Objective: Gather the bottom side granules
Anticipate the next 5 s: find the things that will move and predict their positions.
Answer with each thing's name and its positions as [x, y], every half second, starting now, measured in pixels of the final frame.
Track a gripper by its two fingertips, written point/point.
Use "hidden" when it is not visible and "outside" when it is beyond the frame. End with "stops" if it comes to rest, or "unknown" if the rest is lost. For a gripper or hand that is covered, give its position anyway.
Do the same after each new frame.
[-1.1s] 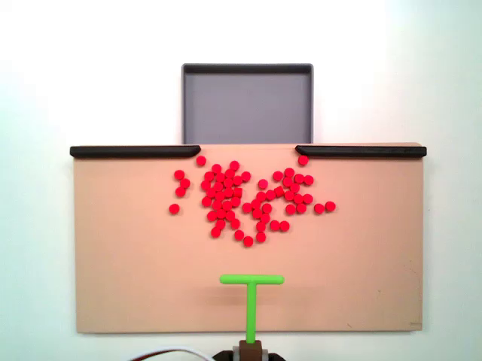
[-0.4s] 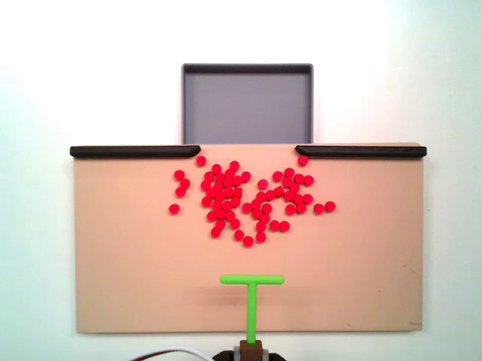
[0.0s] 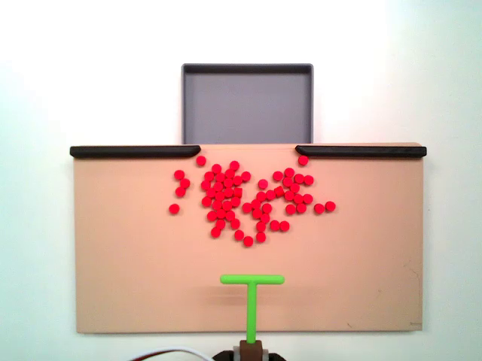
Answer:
green T-shaped pusher: [252, 319] [251, 319] [249, 320] [248, 316] [247, 309] [248, 292] [248, 284] [246, 266] [246, 251] [247, 242] [249, 279]
pile of red granules: [249, 198] [249, 198] [249, 198] [249, 198] [249, 198] [249, 198] [249, 197] [249, 195] [249, 190] [249, 187] [249, 187]
black robot gripper: [236, 350]/[266, 350] [236, 350]/[265, 350] [234, 350]/[262, 350] [234, 345]/[261, 345] [235, 330]/[261, 331] [236, 311]/[261, 312] [236, 303]/[260, 305] [234, 285]/[258, 286] [234, 269]/[258, 270] [234, 261]/[259, 262] [235, 303]/[262, 305]

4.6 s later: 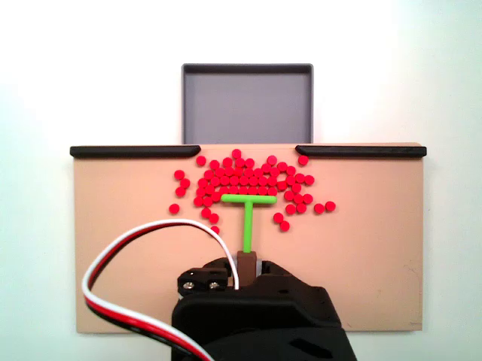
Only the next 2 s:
green T-shaped pusher: [248, 240] [250, 293] [251, 321] stops
black robot gripper: [234, 259]/[259, 260] [235, 320]/[263, 321] [236, 352]/[266, 353] [235, 356]/[265, 356] [238, 356]/[268, 356]

